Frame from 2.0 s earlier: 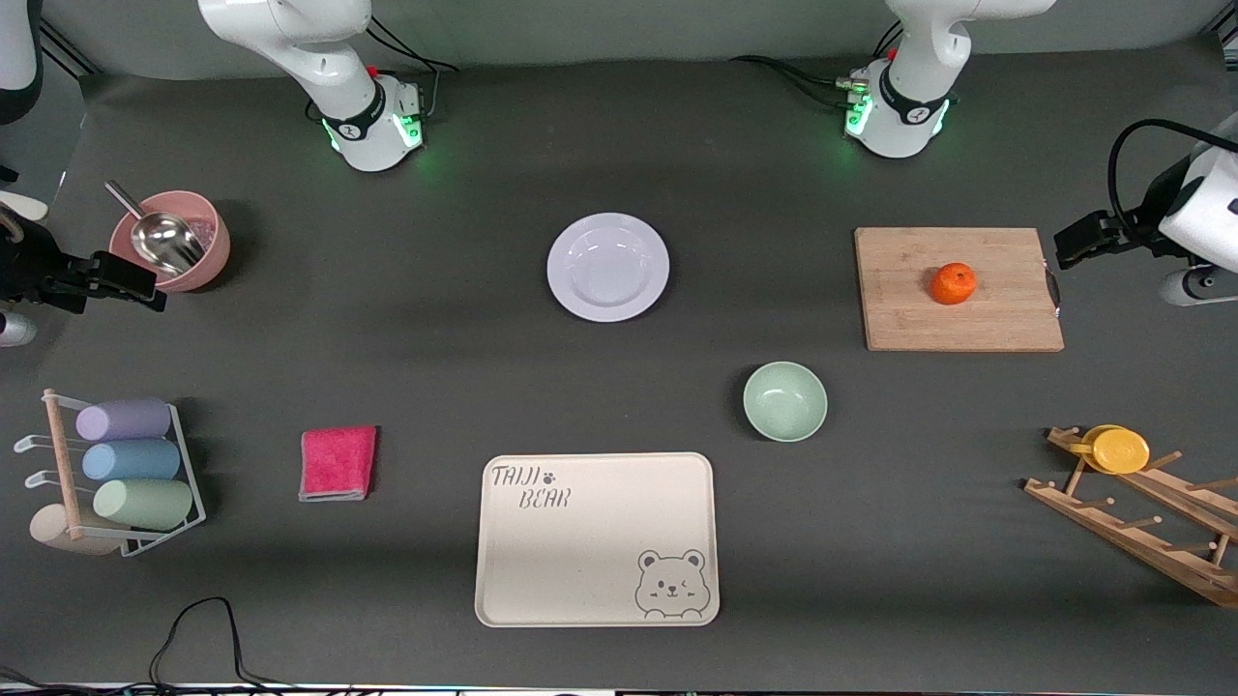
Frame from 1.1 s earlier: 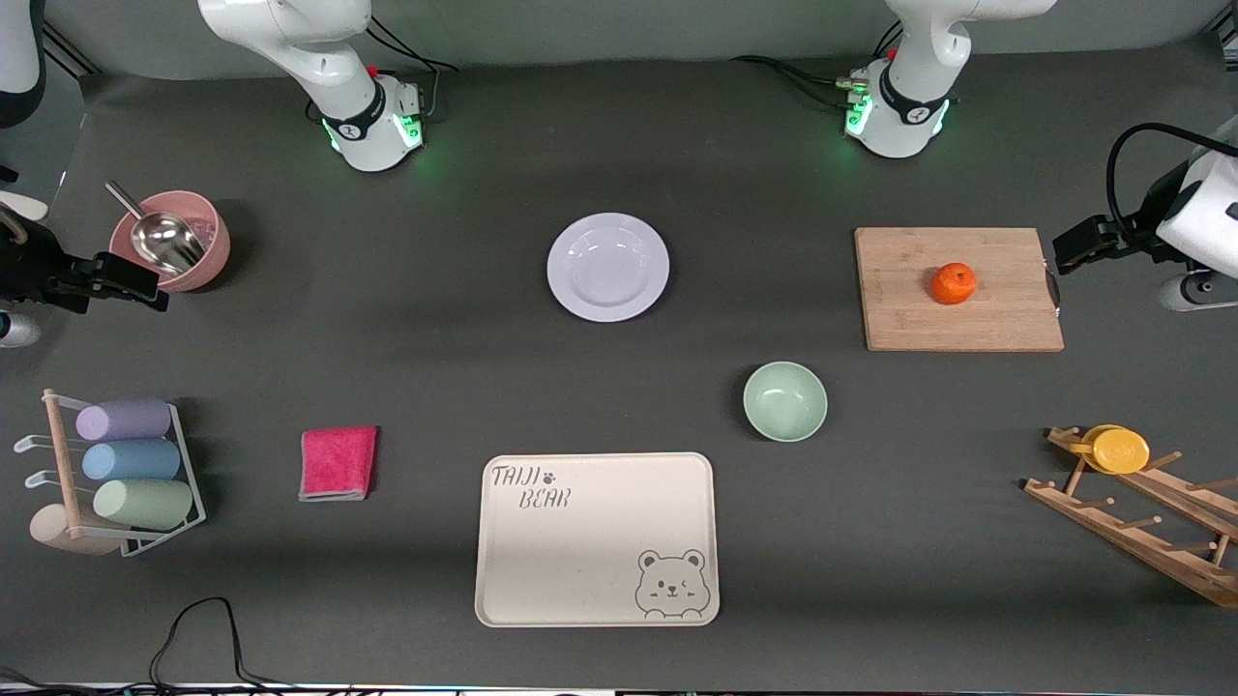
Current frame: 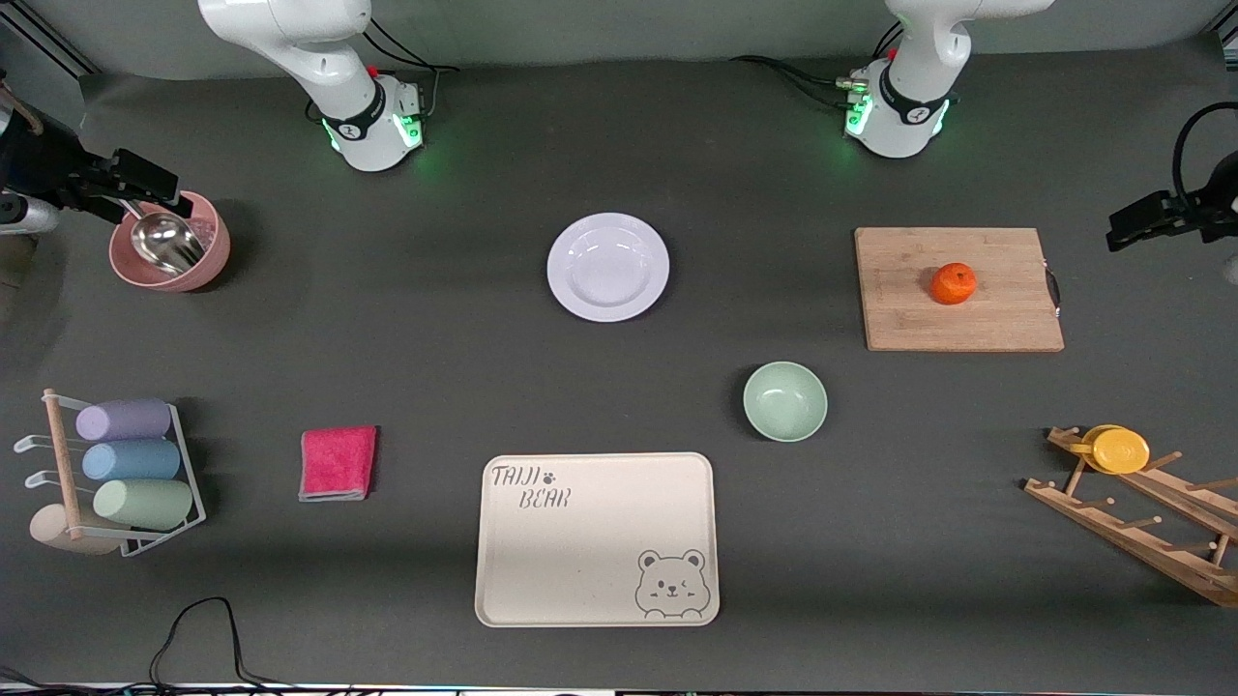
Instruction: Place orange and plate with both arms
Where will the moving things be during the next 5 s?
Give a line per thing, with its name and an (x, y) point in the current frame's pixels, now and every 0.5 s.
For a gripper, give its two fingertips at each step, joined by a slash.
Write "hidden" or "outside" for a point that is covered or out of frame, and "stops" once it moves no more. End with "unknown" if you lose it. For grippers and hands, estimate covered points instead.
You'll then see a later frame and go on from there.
orange: (952, 282) (952, 282) (952, 282) (952, 282) (952, 282) (952, 282) (952, 282) (953, 282) (963, 280) (1010, 248) (886, 236)
robot's left gripper: (1113, 243)/(1200, 235) (1024, 257)/(1092, 252) (980, 271)/(1038, 265) (960, 283)/(1014, 277) (942, 289)/(993, 284) (935, 292)/(985, 287) (941, 293)/(975, 289) (941, 293)/(975, 290) (953, 288)/(987, 284) (1010, 260)/(1052, 255) (895, 246)/(939, 238)
robot's right gripper: (126, 217)/(190, 212) (200, 222)/(242, 206) (291, 232)/(311, 211) (361, 241)/(371, 218) (417, 262)/(419, 239) (438, 277)/(440, 256) (450, 279)/(453, 258) (451, 280)/(455, 262) stops

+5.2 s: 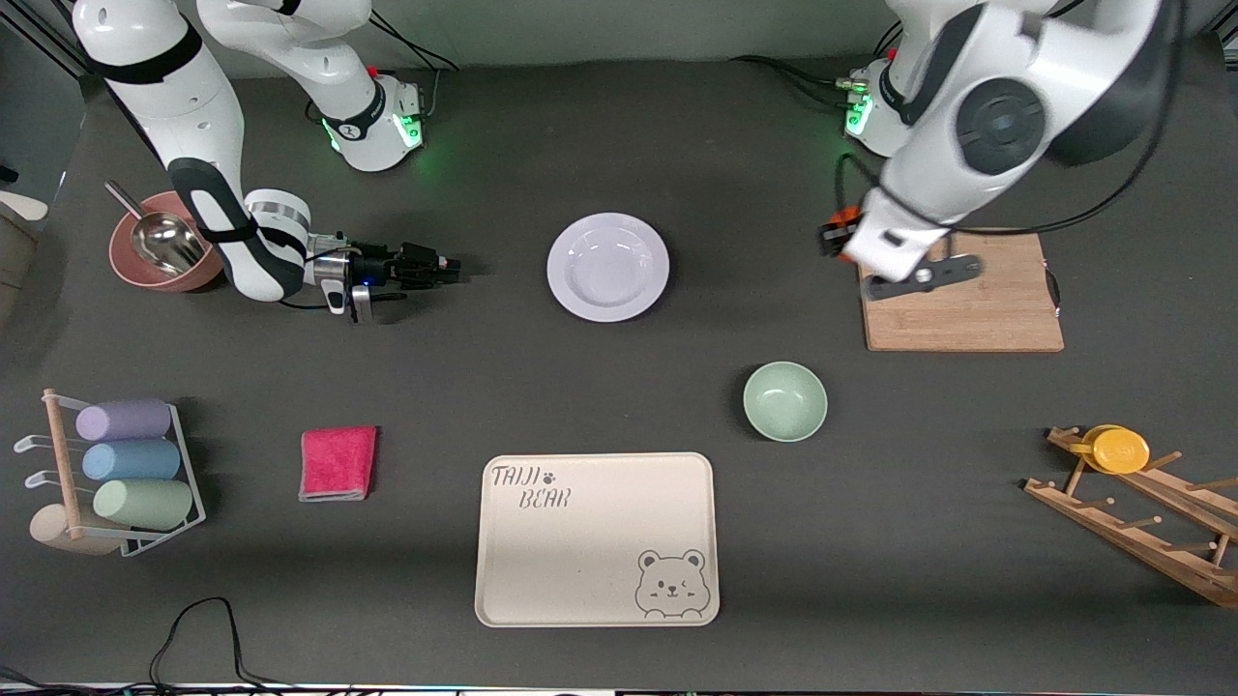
orange: (847, 232) (720, 263) hidden hidden hidden hidden (607, 261) stops
robot's left gripper: (830, 251)/(873, 241) (680, 287)/(716, 274) (619, 295)/(651, 282) (606, 288)/(637, 276) (592, 271)/(623, 260) (591, 271)/(624, 257) (592, 283)/(636, 264) (628, 304)/(675, 281) (784, 352)/(842, 326) (966, 345)/(1034, 327) (1049, 288)/(1127, 274)
robot's right gripper: (458, 276)/(460, 266) (458, 276)/(461, 267) (459, 276)/(461, 266) (459, 275)/(461, 266) (460, 275)/(461, 266) (460, 275)/(462, 266) (465, 276)/(467, 266) (483, 276)/(485, 266) (497, 280)/(500, 271) (528, 282)/(531, 272) (555, 285)/(558, 275)

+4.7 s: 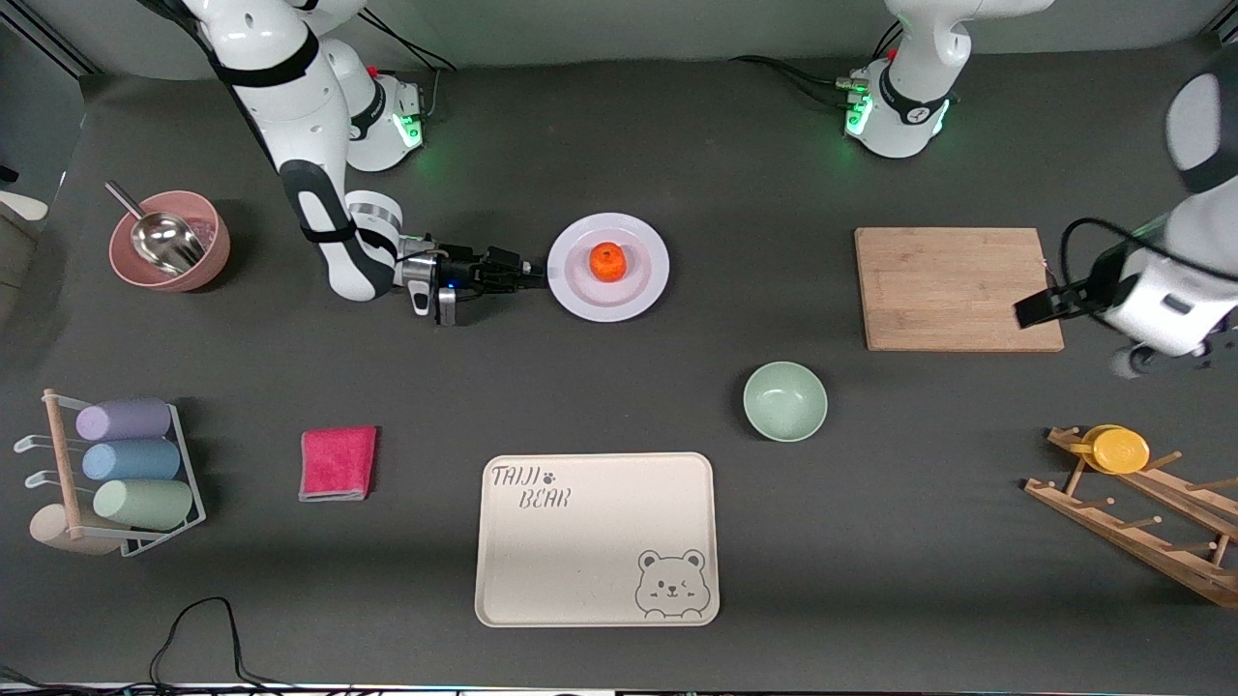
orange: (607, 261) (608, 261) (614, 262) (618, 264) (611, 276) (605, 305) (599, 392) (599, 473) (601, 504) (601, 517) (599, 522)
pale lavender plate: (607, 267) (608, 267) (613, 266) (616, 266) (609, 278) (602, 307) (595, 393) (595, 473) (597, 504) (597, 518) (595, 524)
robot's left gripper: (1022, 321)/(1094, 305) (1039, 283)/(1116, 271) (1030, 278)/(1106, 266) (1031, 273)/(1108, 260) (1043, 266)/(1121, 253) (1041, 261)/(1120, 248) (1041, 259)/(1120, 246) (1041, 259)/(1119, 246) (1041, 259)/(1119, 246) (1038, 265)/(1114, 247) (1029, 269)/(1103, 250)
robot's right gripper: (540, 282)/(543, 272) (559, 285)/(563, 275) (564, 281)/(564, 280) (571, 279)/(571, 278) (564, 282)/(564, 281) (550, 317)/(550, 317) (535, 408)/(535, 408) (531, 492)/(531, 492) (537, 516)/(537, 516) (538, 527)/(538, 527) (538, 532)/(538, 531)

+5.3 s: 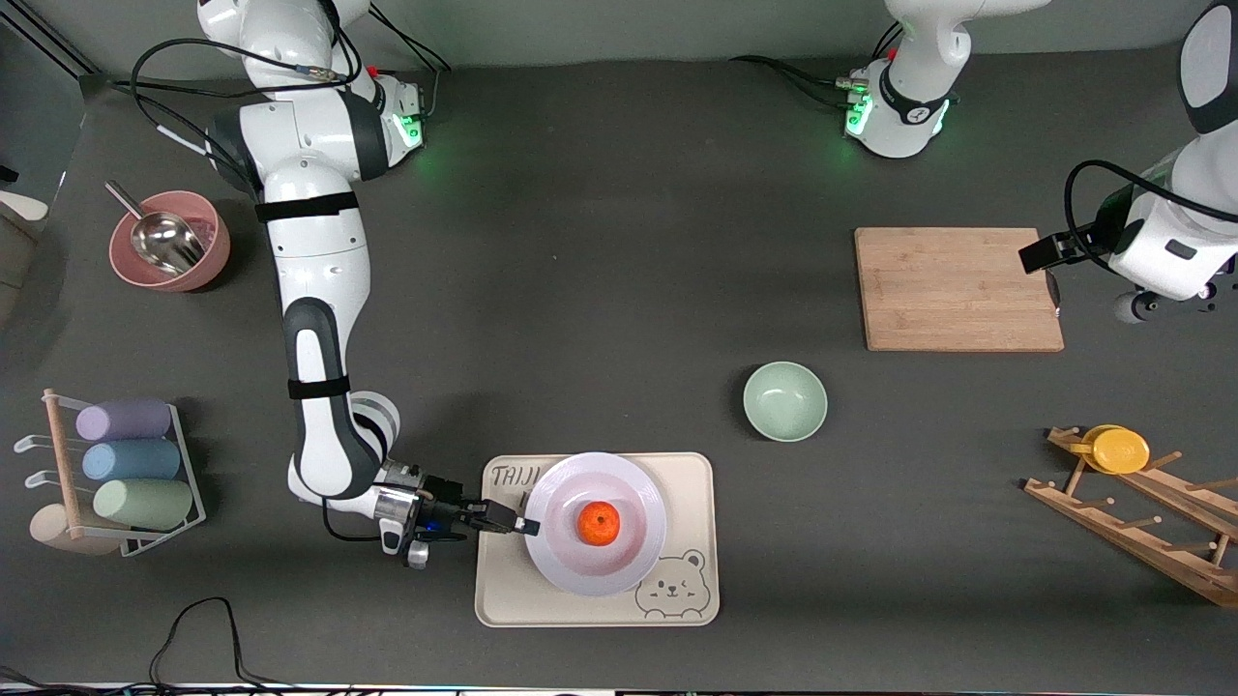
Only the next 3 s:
robot's left gripper: (1030, 265)/(1105, 246) (1035, 265)/(1110, 245) (1033, 266)/(1109, 246) (1042, 266)/(1118, 245) (1066, 267)/(1140, 244) stops
robot's right gripper: (539, 531)/(539, 531) (535, 533)/(539, 530) (510, 534)/(517, 530) (414, 509)/(438, 500) (250, 425)/(299, 411) (123, 357)/(192, 348) (91, 325)/(164, 318)

